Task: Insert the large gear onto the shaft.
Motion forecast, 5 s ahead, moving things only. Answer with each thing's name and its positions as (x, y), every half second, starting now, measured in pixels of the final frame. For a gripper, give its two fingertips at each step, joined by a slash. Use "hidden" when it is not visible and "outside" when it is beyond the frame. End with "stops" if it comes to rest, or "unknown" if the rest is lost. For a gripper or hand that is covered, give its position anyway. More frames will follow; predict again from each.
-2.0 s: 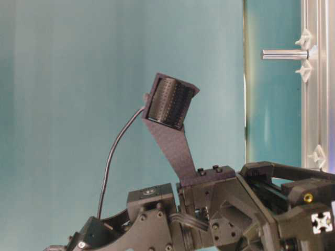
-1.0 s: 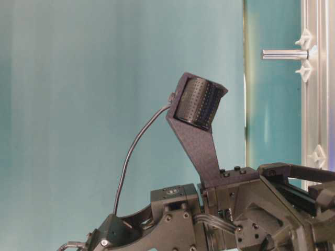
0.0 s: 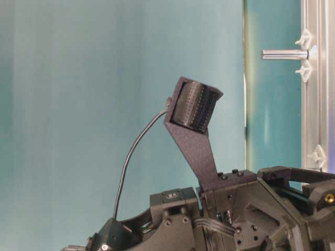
large blue gear: hidden hidden hidden (233, 122) (211, 87) (237, 70) (262, 53) (264, 53) (260, 57) (261, 53) (266, 44)
black robot gripper: outside outside outside (225, 126)/(214, 122) (206, 90)/(196, 89) (233, 72)/(222, 71) (261, 53)/(248, 53) (263, 55)/(250, 54) (259, 61)/(247, 60) (260, 54)/(248, 55) (264, 40)/(253, 41)

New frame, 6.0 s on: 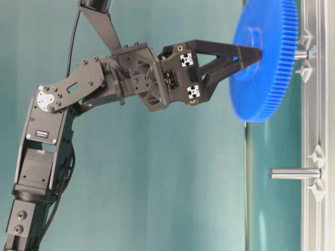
large blue gear: (264, 53) (263, 54) (263, 54) (273, 54) (286, 54) (299, 54) stops
black robot gripper: (261, 54)/(250, 54) (260, 56)/(250, 55) (260, 55)/(250, 53) (252, 48)/(244, 46) (242, 40)/(237, 38) (233, 32)/(230, 29) (210, 58)/(208, 55) (188, 84)/(185, 81) (170, 108)/(166, 104) (159, 129)/(155, 124) (148, 150)/(143, 144)

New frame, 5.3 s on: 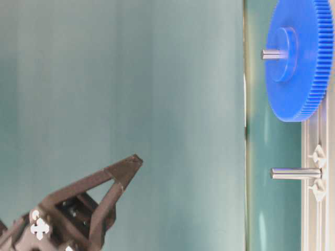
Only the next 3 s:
black robot gripper: (142, 163)/(136, 156) (144, 170)/(140, 162) (133, 180)/(132, 170) (136, 184)/(134, 171) (141, 187)/(139, 173) (137, 188)/(135, 174) (132, 189)/(131, 175)

